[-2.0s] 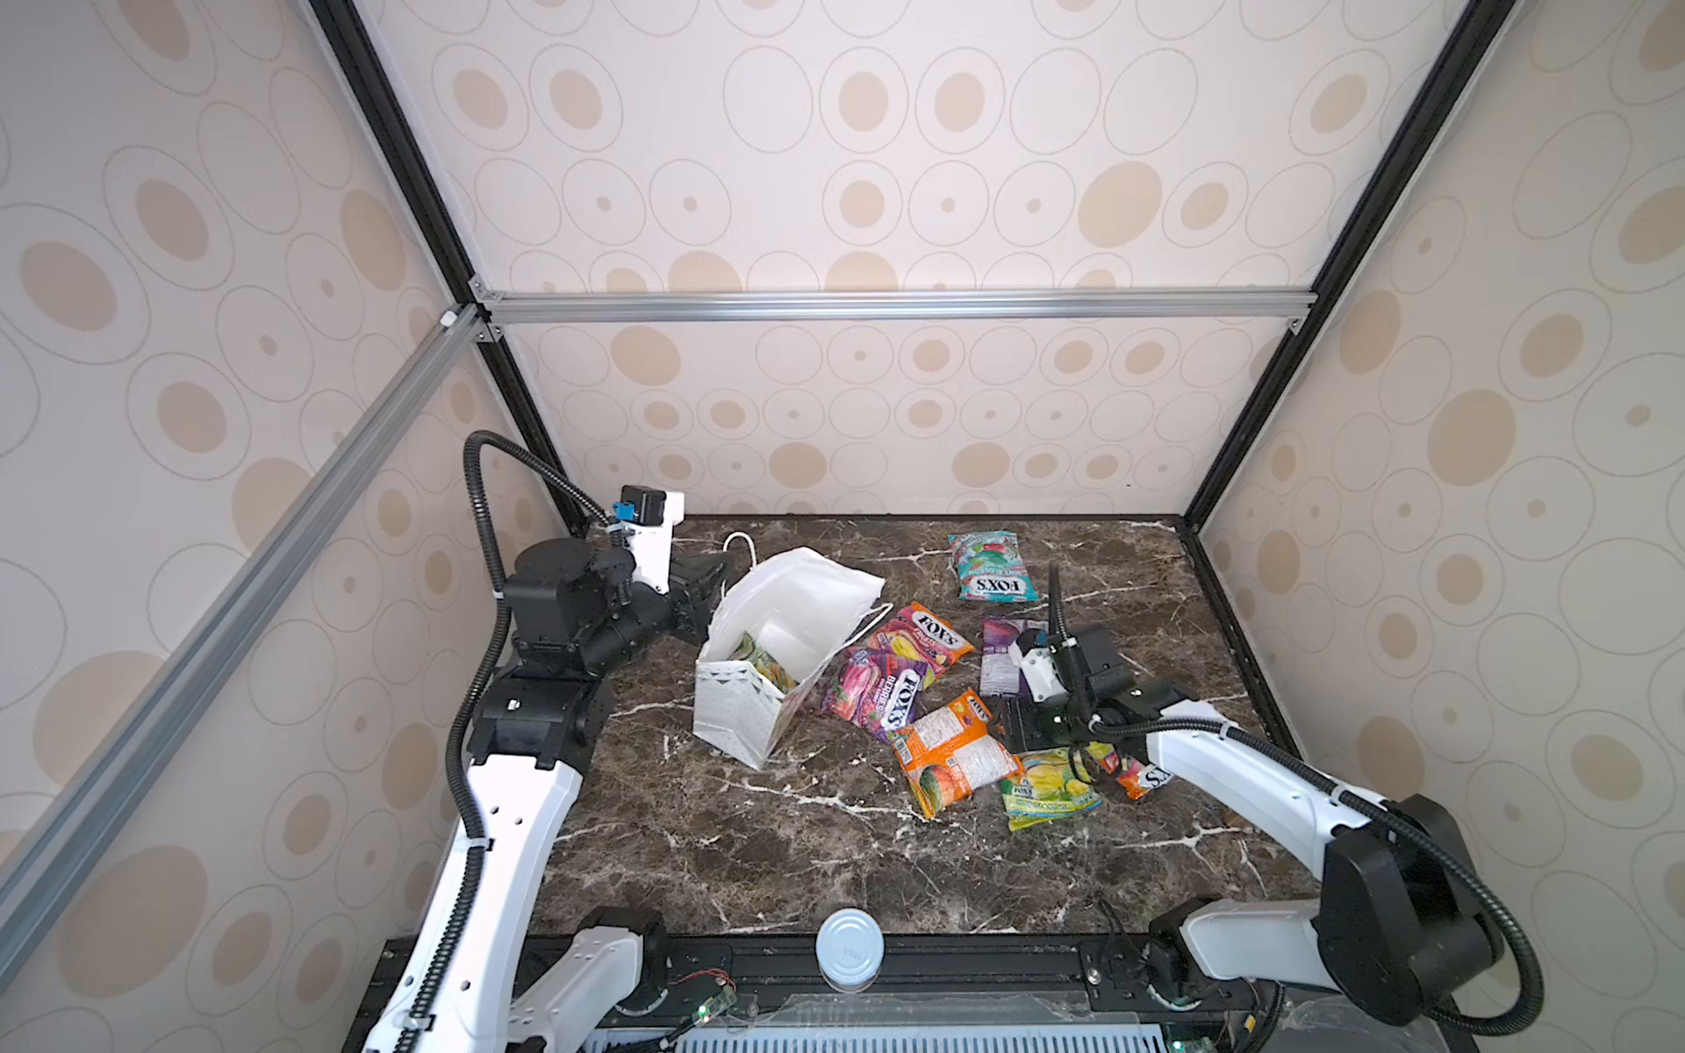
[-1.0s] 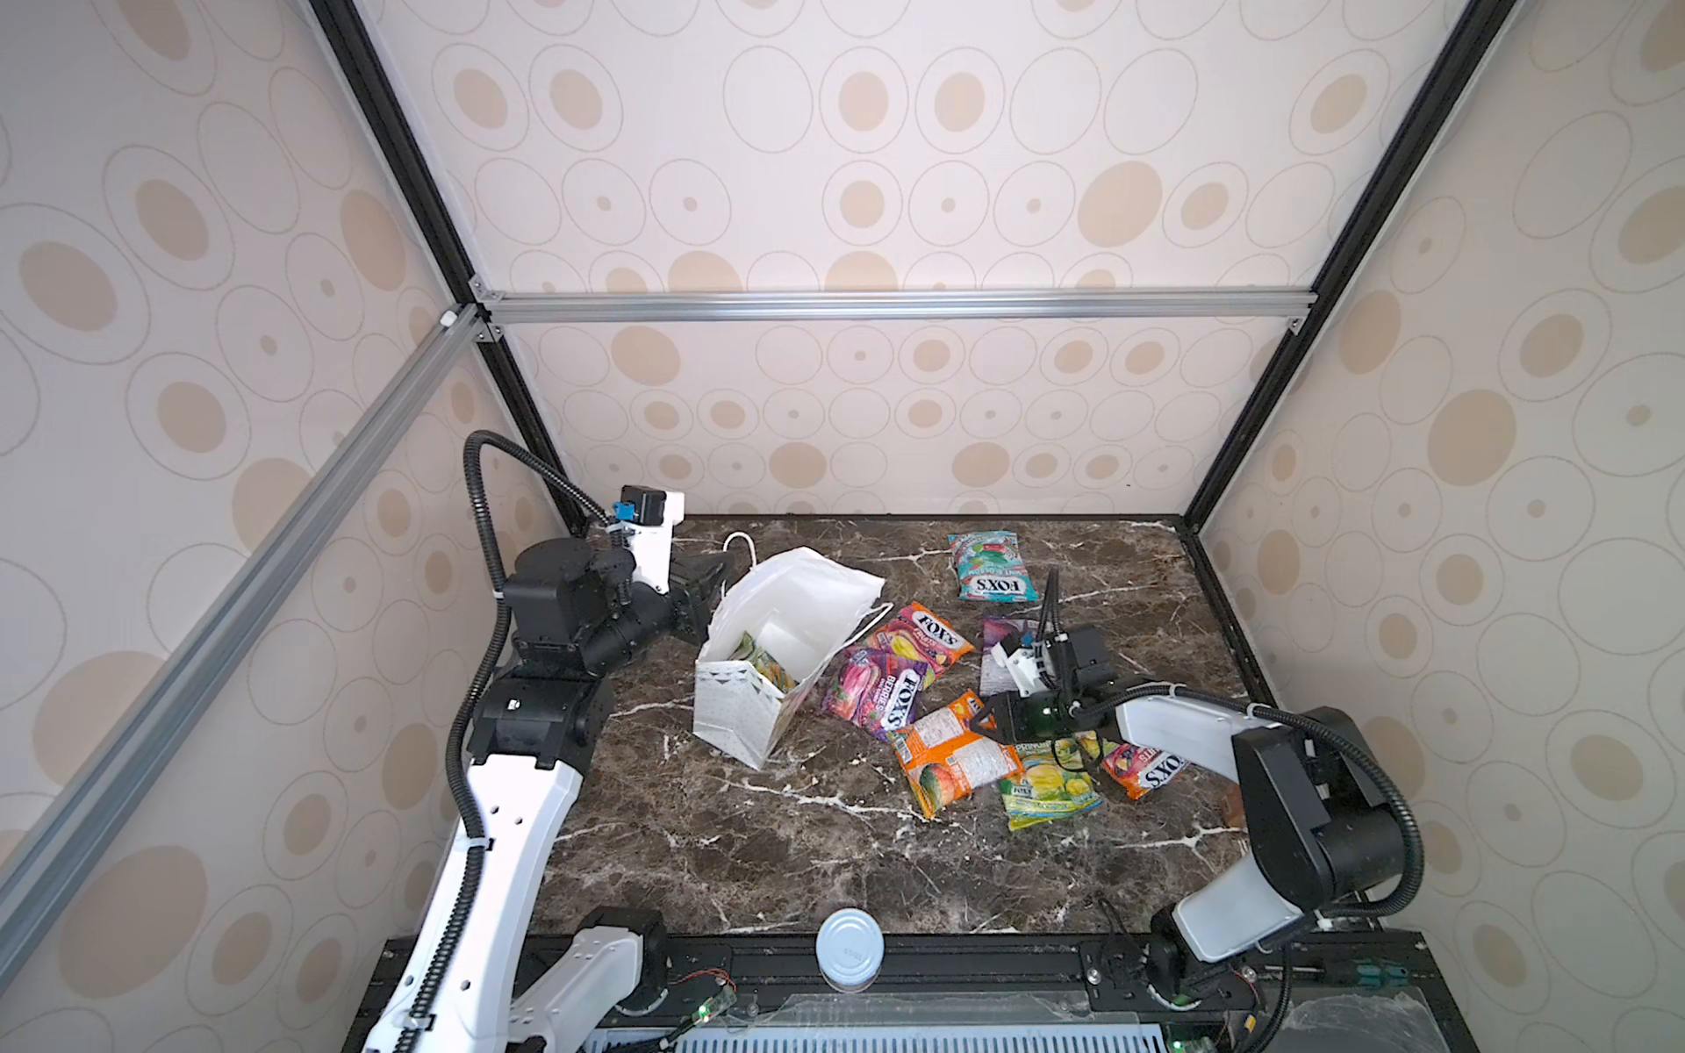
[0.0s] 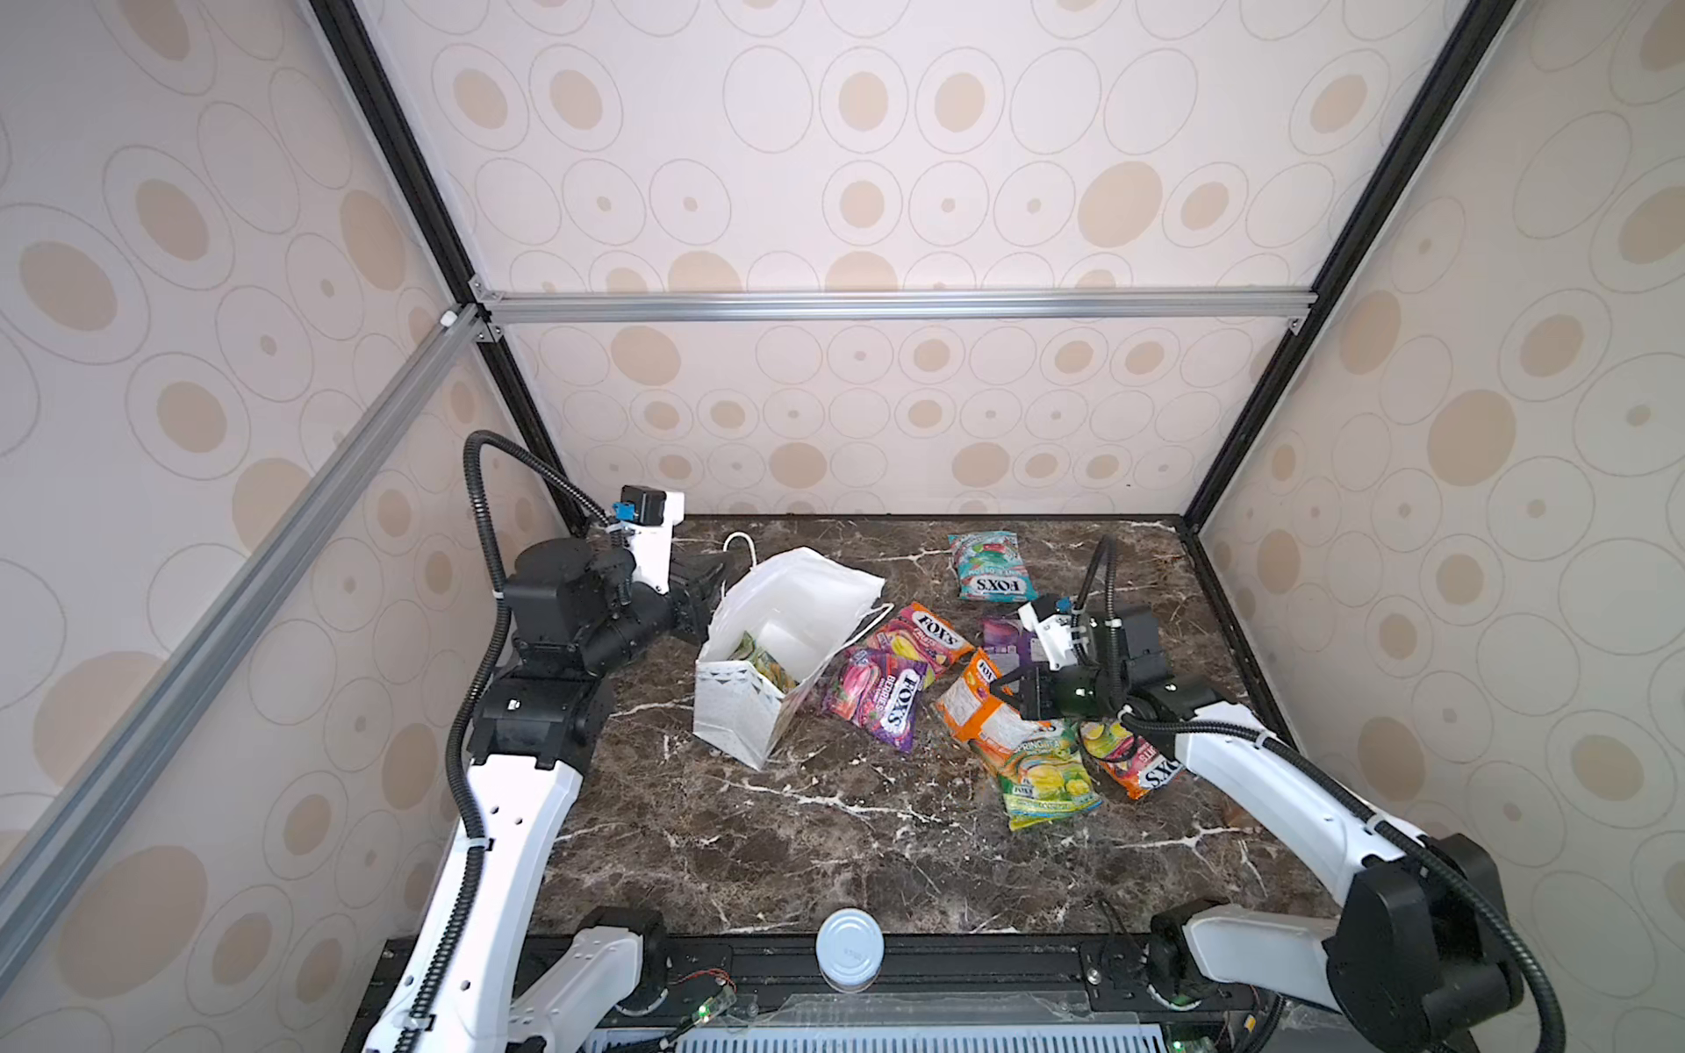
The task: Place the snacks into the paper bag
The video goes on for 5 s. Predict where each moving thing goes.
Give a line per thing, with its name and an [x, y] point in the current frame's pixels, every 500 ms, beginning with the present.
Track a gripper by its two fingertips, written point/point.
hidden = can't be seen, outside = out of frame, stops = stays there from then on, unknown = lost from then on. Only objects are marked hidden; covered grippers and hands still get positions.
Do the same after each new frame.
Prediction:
orange and white candy packet: [998, 719] [995, 686] [989, 654] [967, 611] [929, 547] [886, 545] [853, 544] [834, 561] [824, 574] [815, 585] [811, 630]
robot's right gripper: [990, 687]/[990, 687] [997, 676]/[997, 676] [1003, 628]/[1003, 628] [985, 594]/[985, 593] [951, 524]/[952, 524] [890, 525]/[890, 525] [869, 516]/[869, 516] [843, 532]/[843, 532] [840, 553]/[840, 553] [821, 561]/[821, 561] [808, 576]/[809, 571]

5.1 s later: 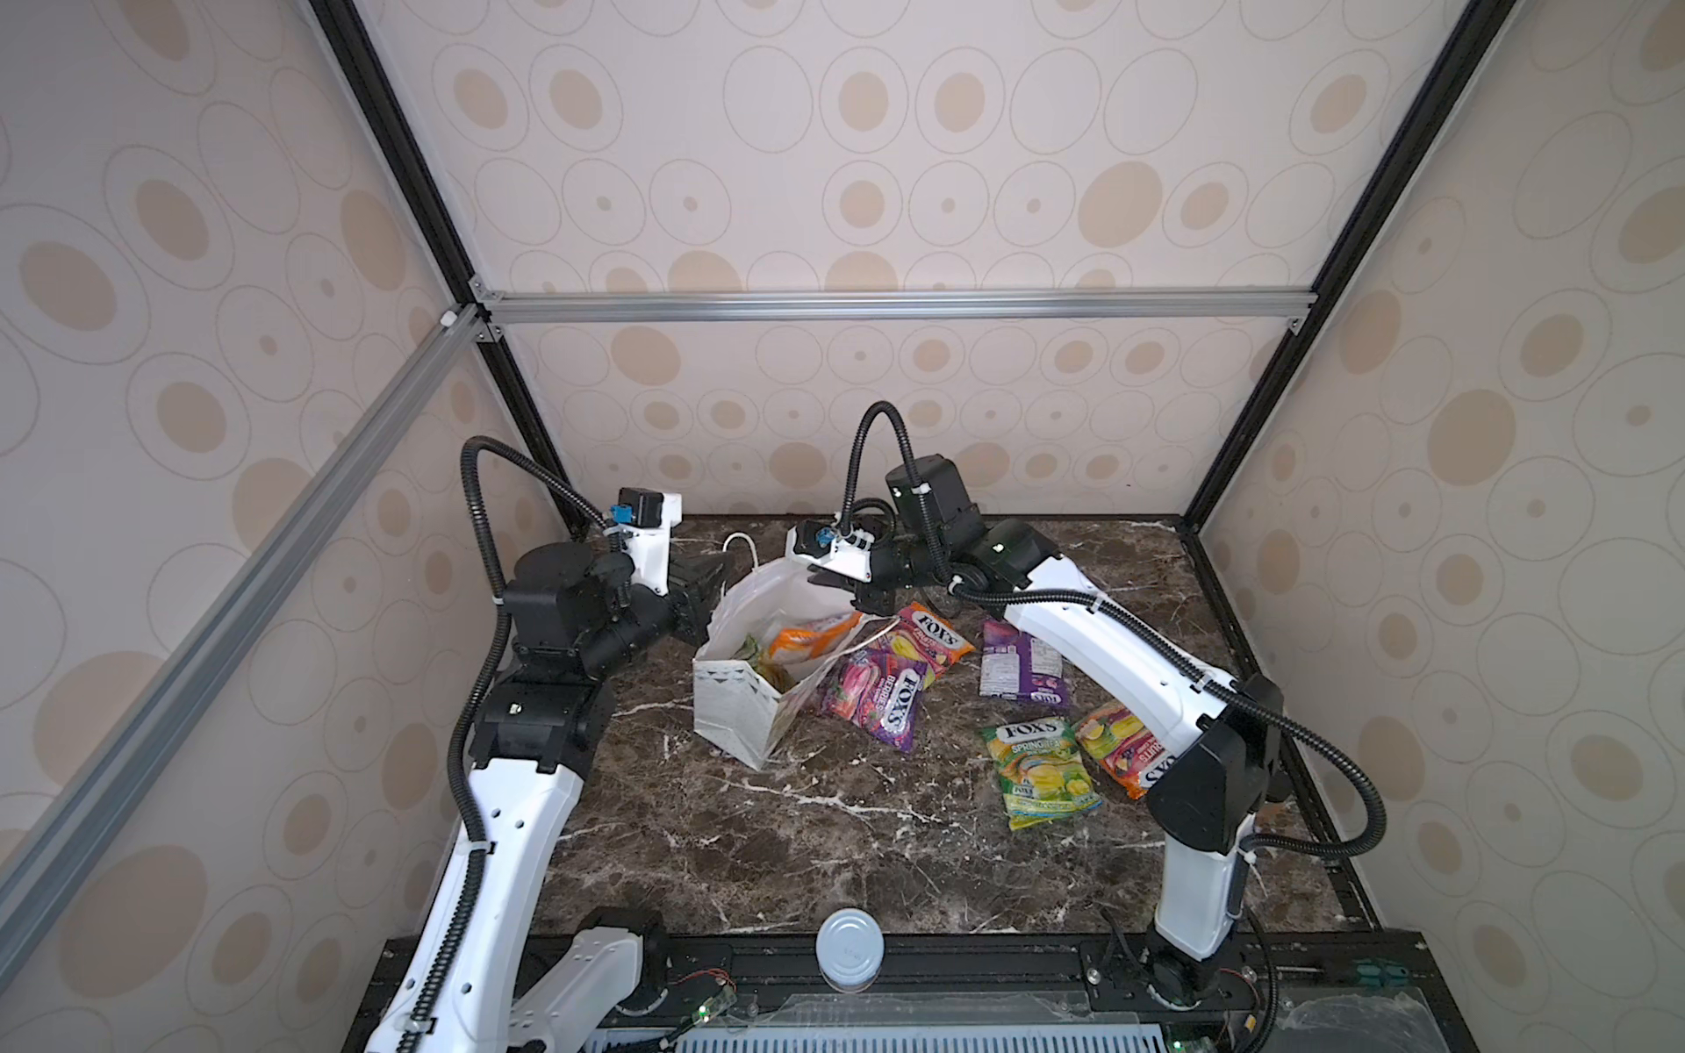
green and yellow candy packet: [1040, 774] [1040, 774] [1040, 774] [1040, 774] [1040, 774] [1040, 774] [1037, 773] [1035, 771] [1021, 761] stops
robot's right gripper: [806, 577]/[806, 570] [804, 564]/[807, 550] [834, 500]/[846, 480] [936, 535]/[963, 518] [1013, 636]/[1049, 623] [1017, 759]/[1058, 752] [1019, 806]/[1067, 803] [1004, 825]/[1052, 824] [951, 811]/[995, 808] [1002, 786]/[1047, 790] [1029, 796]/[1070, 810]

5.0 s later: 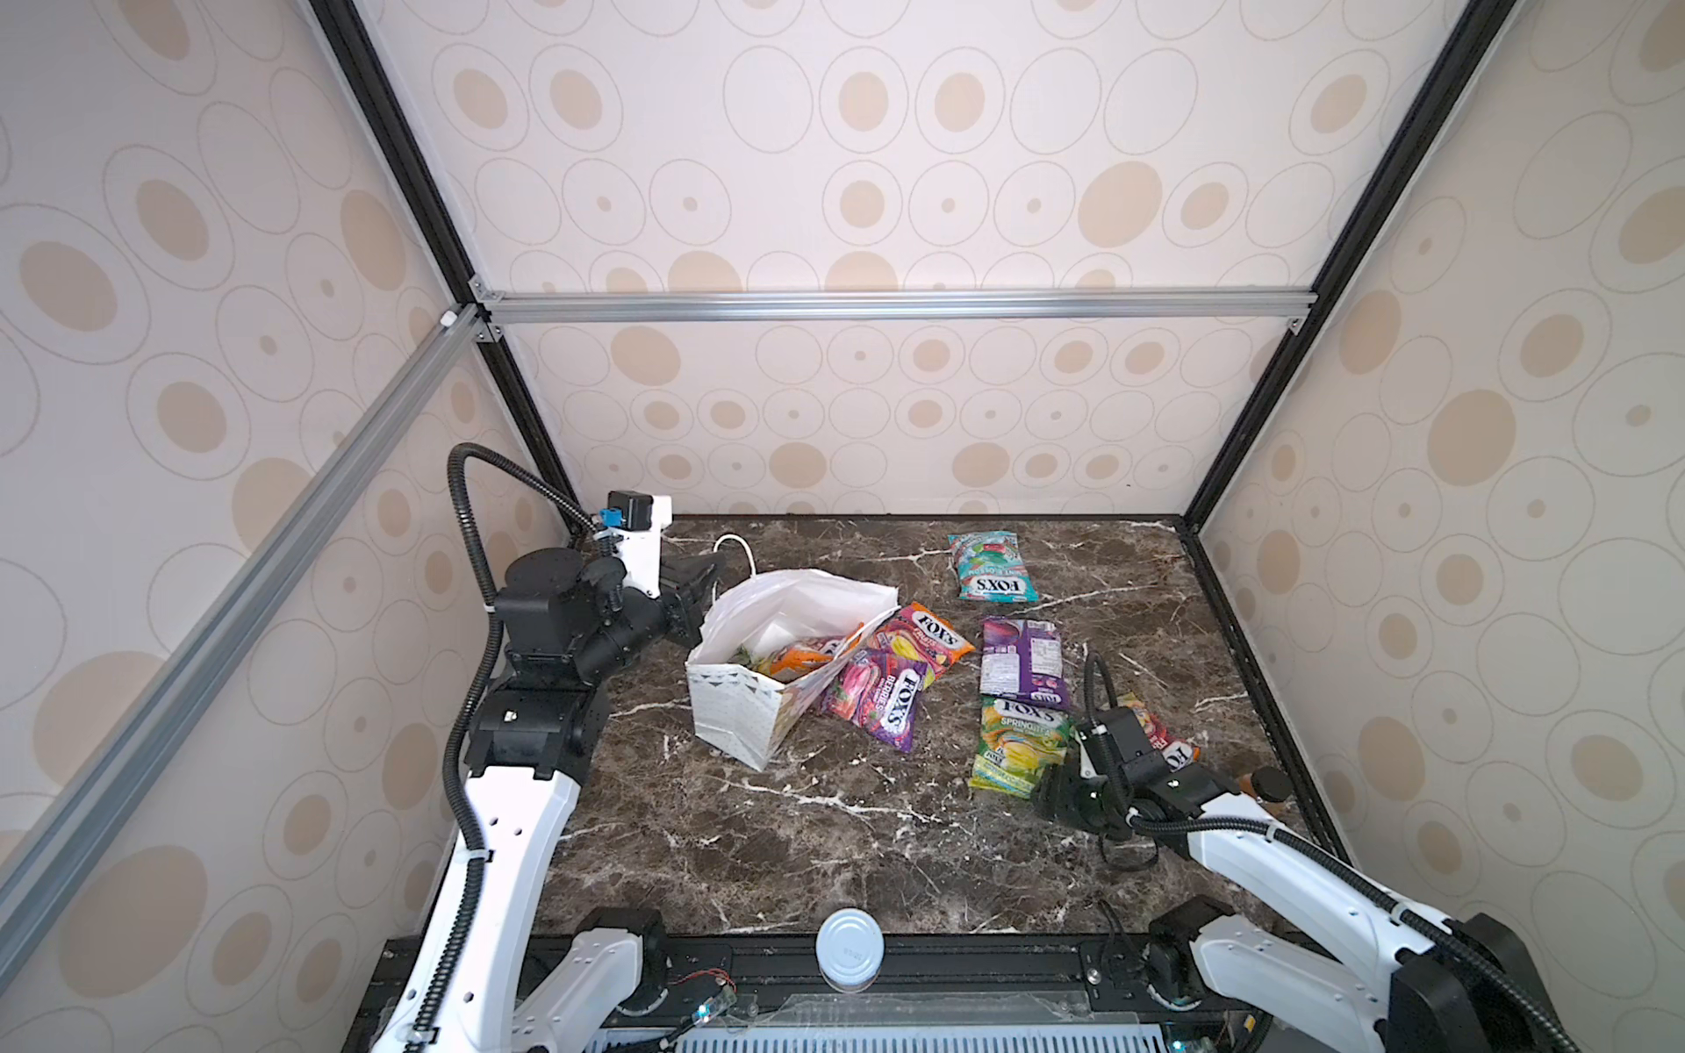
green and yellow candy packet: [1019, 748] [1019, 748] [1016, 748] [1017, 746] [1028, 738] [1039, 730] [1035, 732] [1034, 714] [1026, 683] [1011, 640] [987, 594]
robot's right gripper: [1029, 796]/[1070, 811] [1032, 785]/[1066, 801] [1029, 782]/[1055, 796] [1040, 788]/[1040, 788] [1044, 773]/[1044, 773] [1045, 734]/[1045, 734] [1045, 724]/[1045, 724] [1050, 701]/[1050, 701] [1053, 670]/[1053, 670] [1027, 626]/[1027, 626] [1008, 566]/[1008, 566]

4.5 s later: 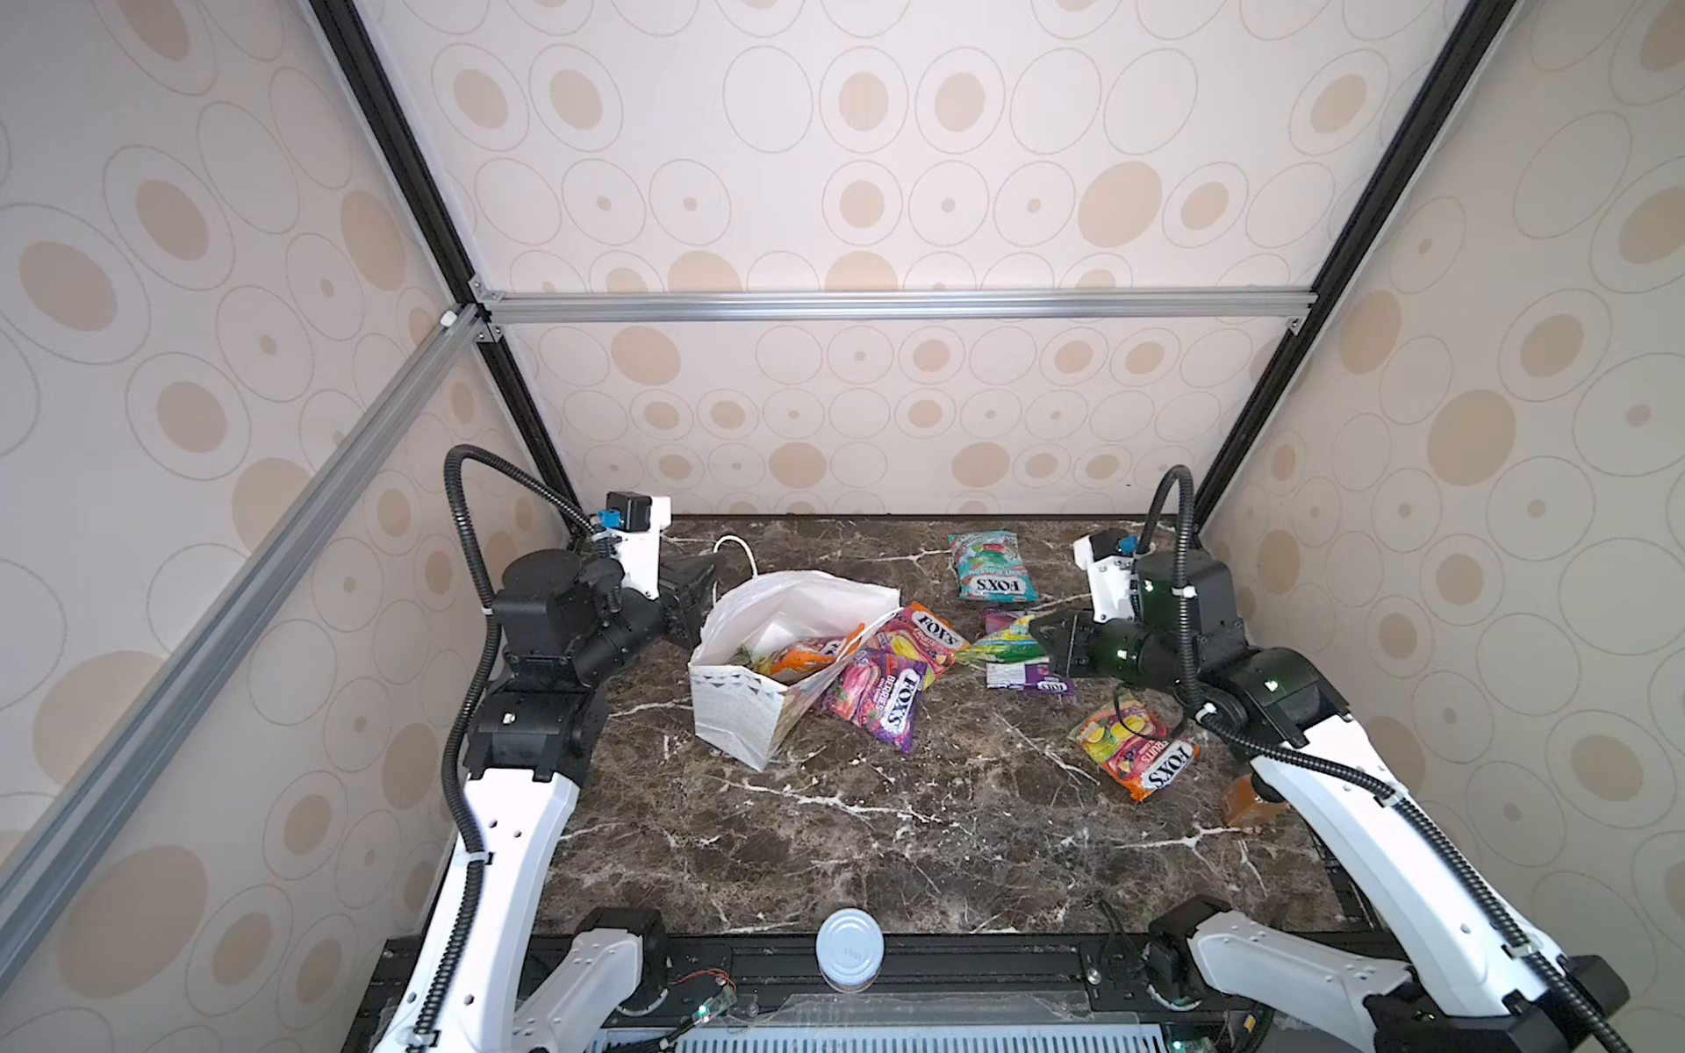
green and yellow candy packet: [1011, 640] [987, 594] [963, 548] [916, 500] [864, 545] [812, 590] [795, 614] [794, 628] [793, 643] [787, 656] [785, 658]
robot's right gripper: [1027, 625]/[1027, 625] [1008, 566]/[1008, 566] [987, 528]/[987, 528] [933, 472]/[933, 472] [872, 496]/[872, 496] [805, 558]/[805, 558] [789, 581]/[789, 581] [775, 590]/[775, 590] [765, 592]/[770, 587] [765, 589]/[781, 571] [841, 576]/[861, 557]

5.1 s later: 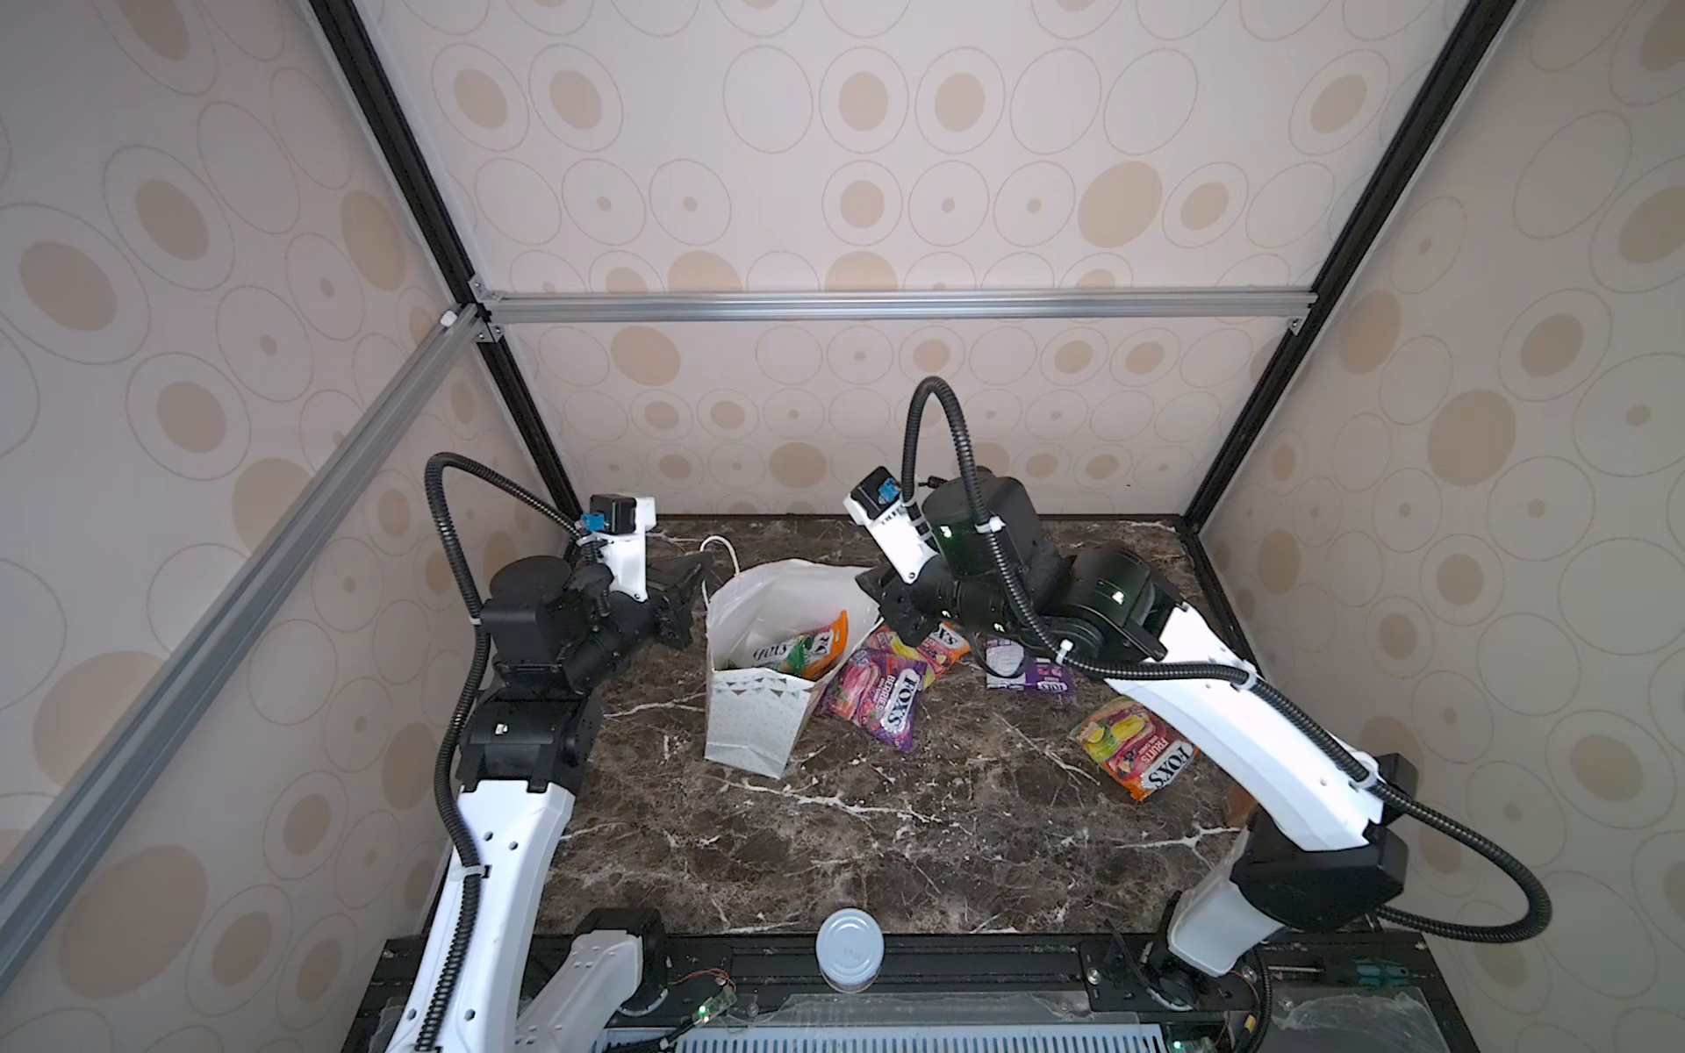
orange and white candy packet: [811, 653] [806, 650] [798, 650] [787, 655] stops
white paper bag: [779, 661] [774, 658] [769, 655] [758, 653] stops
robot's right gripper: [854, 582]/[874, 564] [960, 636]/[984, 621] [981, 690]/[1005, 678] [946, 762]/[966, 747] [937, 783]/[959, 768] [921, 795]/[945, 781] [905, 790]/[932, 778] [892, 763]/[922, 754] [880, 741]/[916, 735] [880, 729]/[919, 725] [876, 718]/[914, 715]

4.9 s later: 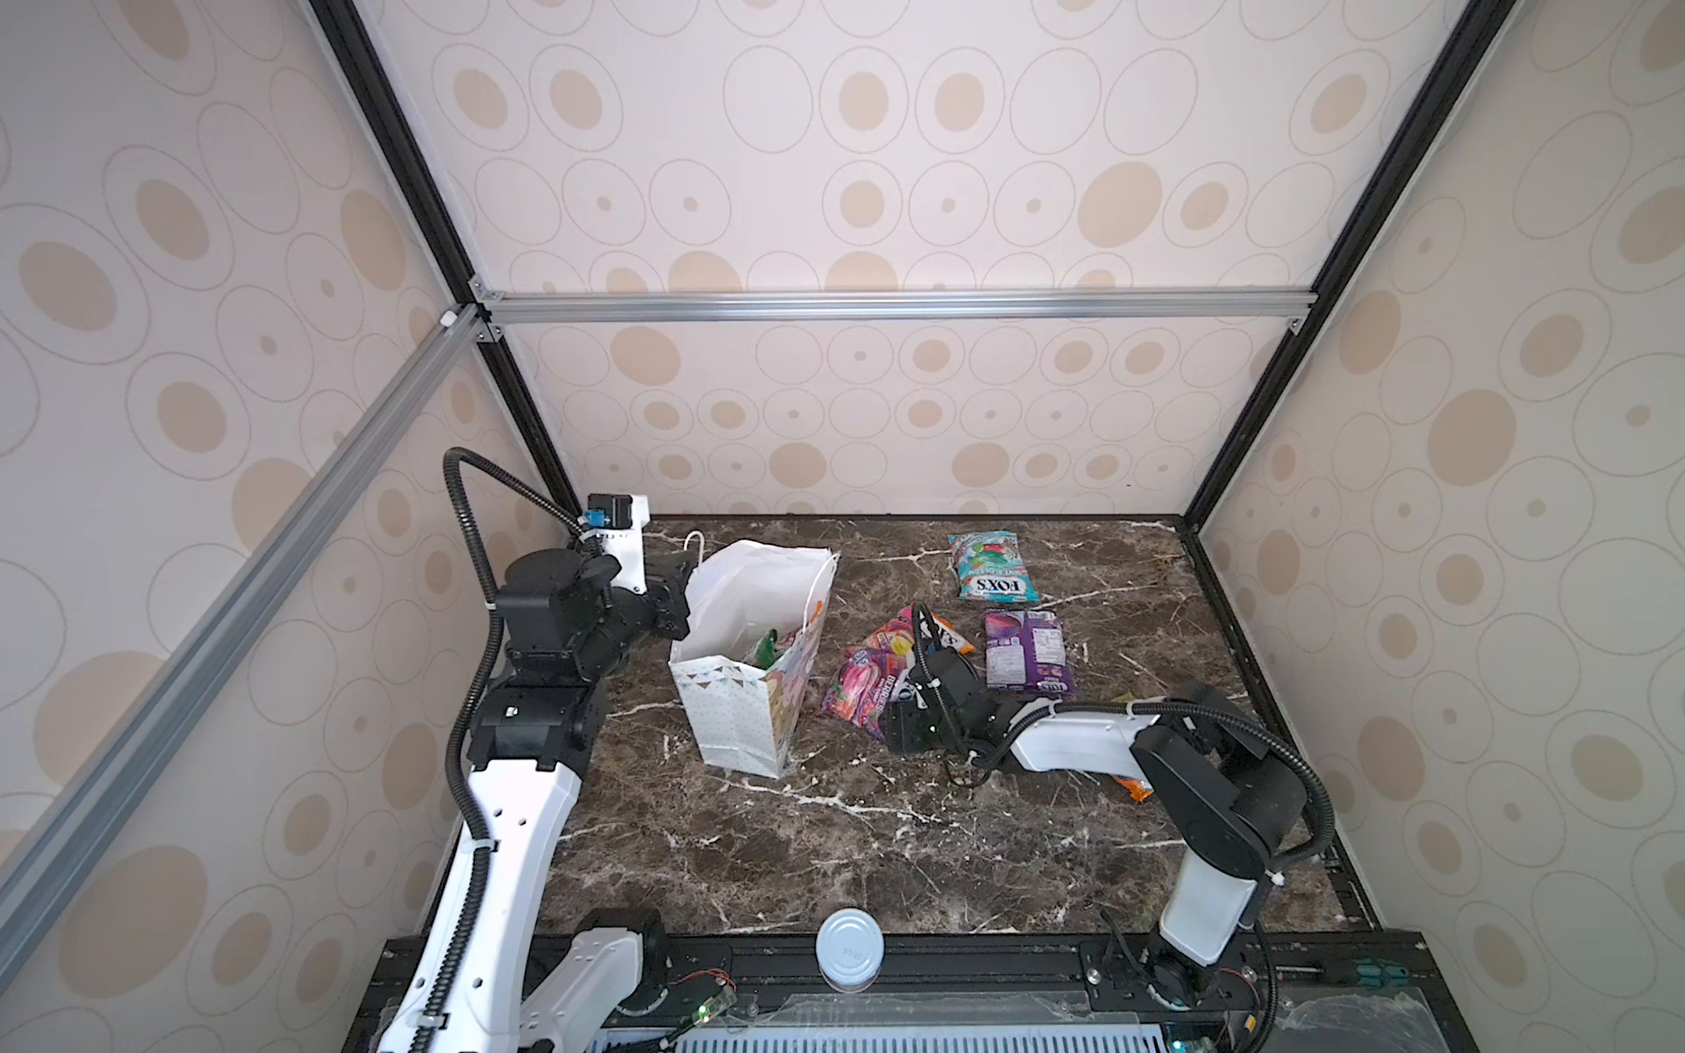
pink and purple candy packet: [869, 692] [869, 692] [869, 692] [869, 694] [873, 697] [896, 698] [924, 690] [935, 677] [945, 662] [948, 632] [945, 590]
robot's right gripper: [877, 721]/[916, 717] [876, 712]/[901, 712] [884, 714]/[893, 714] [882, 717]/[900, 717] [888, 719]/[895, 719] [908, 710]/[909, 710] [923, 706]/[923, 706] [939, 697]/[939, 697] [953, 675]/[954, 675] [958, 645]/[958, 645] [959, 605]/[959, 604]

